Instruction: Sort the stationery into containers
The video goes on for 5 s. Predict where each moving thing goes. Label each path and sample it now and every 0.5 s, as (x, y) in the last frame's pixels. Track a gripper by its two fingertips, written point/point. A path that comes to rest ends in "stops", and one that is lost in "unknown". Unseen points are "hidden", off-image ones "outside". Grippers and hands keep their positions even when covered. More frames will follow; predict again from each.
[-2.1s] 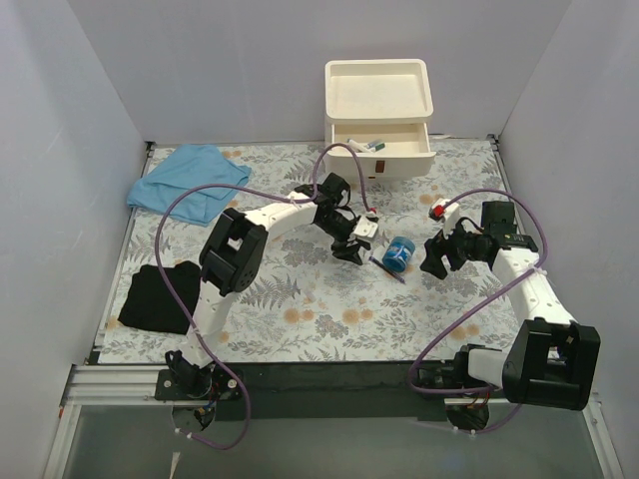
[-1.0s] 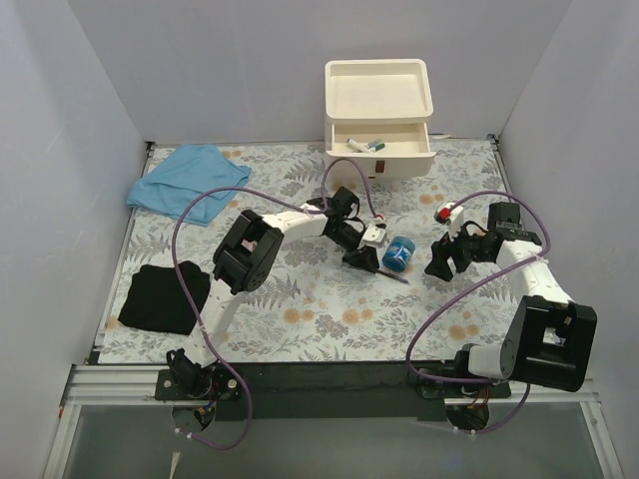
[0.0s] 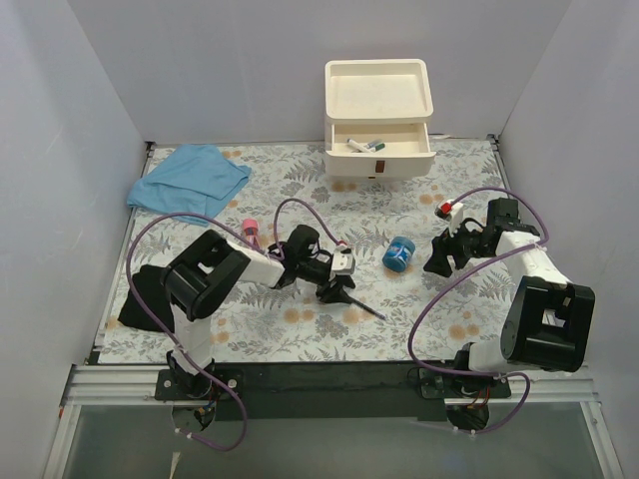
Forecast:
dark purple pen: (366, 308) (371, 310) (375, 312) (375, 310) (354, 286) (333, 263) (285, 249) (235, 242) (225, 241) stops
robot's left gripper: (355, 287)/(353, 301) (364, 303)/(361, 315) (380, 308)/(379, 316) (383, 310)/(382, 317) (378, 313)/(378, 317) (343, 264)/(344, 268) (285, 235)/(287, 237) (237, 234)/(241, 235) (227, 235)/(231, 237) (228, 237)/(232, 238) (231, 239)/(234, 240)
robot's right gripper: (424, 267)/(436, 252) (424, 267)/(436, 252) (423, 264)/(435, 249) (423, 260)/(434, 245) (425, 258)/(436, 242) (421, 243)/(431, 225) (364, 265)/(365, 243) (332, 289)/(327, 272) (308, 305)/(308, 305) stops

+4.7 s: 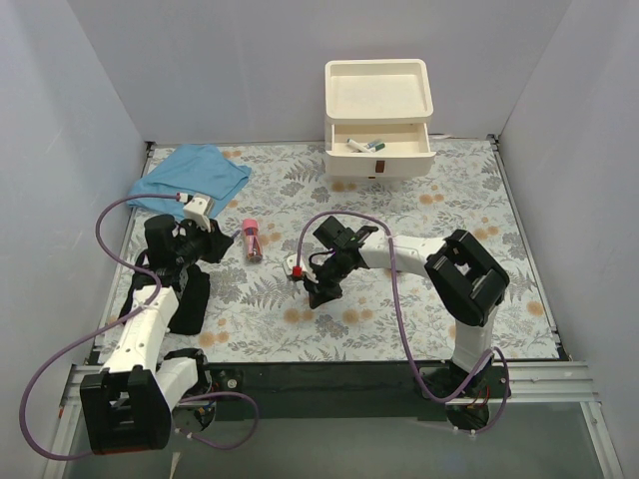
dark purple pen: (225, 243) (227, 244) (228, 244) (230, 246) (231, 250) (230, 251) (230, 251) (231, 250) (231, 251) (244, 262) (278, 279)
robot's left gripper: (229, 238)/(233, 239) (232, 239)/(235, 240) (233, 238)/(236, 239) (234, 239)/(237, 240) (234, 243)/(238, 245) (234, 246)/(238, 247) (234, 246)/(238, 247) (235, 244)/(239, 245) (235, 244)/(239, 246) (251, 257)/(254, 260) (291, 290)/(291, 293)
robot's right gripper: (310, 307)/(310, 307) (316, 300)/(316, 300) (320, 297)/(319, 289) (317, 292)/(333, 272) (305, 285)/(325, 274) (306, 289)/(324, 279) (303, 298)/(317, 286) (311, 294)/(316, 290) (311, 296)/(312, 295) (329, 309)/(329, 309) (356, 298)/(356, 298)

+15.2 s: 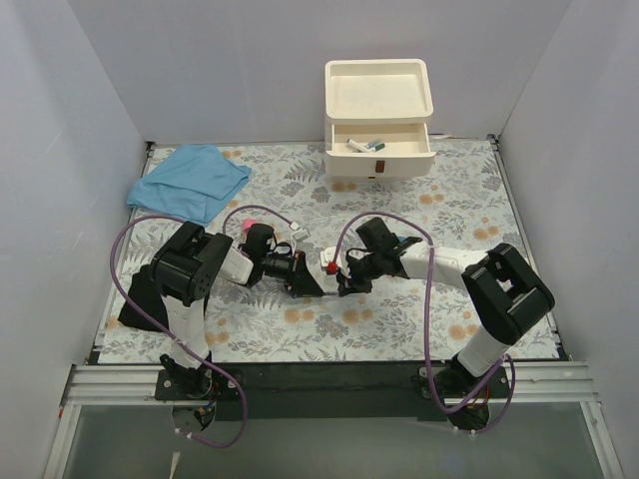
dark purple pen: (316, 294) (316, 293) (317, 291) (318, 291) (317, 292) (323, 263) (354, 186) (374, 148) (379, 145) (384, 140) (383, 132)
robot's left gripper: (323, 293)/(324, 294) (326, 291)/(327, 291) (330, 286)/(330, 287) (330, 287)/(330, 287) (328, 292)/(329, 294) (326, 272)/(326, 274) (349, 176)/(350, 180) (370, 149)/(371, 153) (375, 137)/(375, 142) (359, 124)/(371, 152) (285, 120)/(313, 153)
robot's right gripper: (338, 292)/(338, 292) (338, 291)/(338, 291) (340, 288)/(340, 288) (340, 288)/(340, 288) (337, 302)/(335, 286) (371, 276)/(372, 255) (398, 279)/(407, 261) (398, 271)/(409, 254) (399, 273)/(410, 256) (403, 272)/(415, 256) (398, 248)/(409, 236)

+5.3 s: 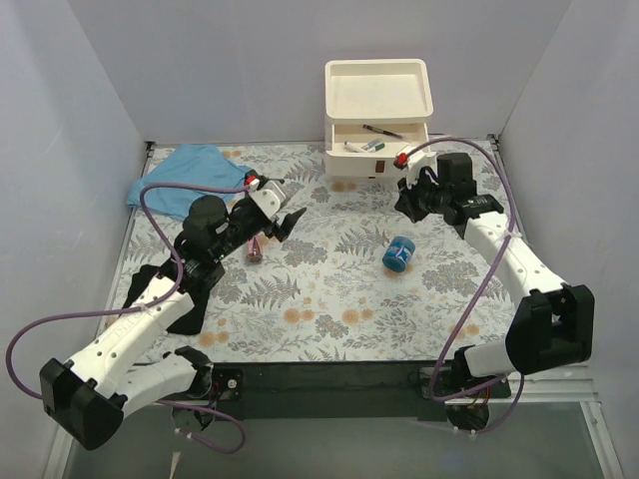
cream top drawer: (380, 150) (380, 150) (378, 129) (377, 120) stops
robot's left gripper: (284, 180)/(306, 206) (274, 220)/(295, 240) (278, 229)/(298, 247) (277, 228)/(298, 248) (272, 234)/(296, 254) (251, 235)/(280, 248) (233, 218)/(263, 221) (227, 238)/(229, 237) (244, 250)/(245, 249) (250, 251)/(252, 250) (248, 258)/(249, 257)
robot's right gripper: (396, 206)/(396, 206) (386, 178)/(386, 178) (380, 136)/(380, 136) (373, 160)/(398, 147) (403, 206)/(431, 204) (397, 217)/(424, 224) (392, 219)/(419, 228) (333, 201)/(358, 200) (281, 205)/(306, 199) (265, 228)/(288, 222) (245, 233)/(268, 227)

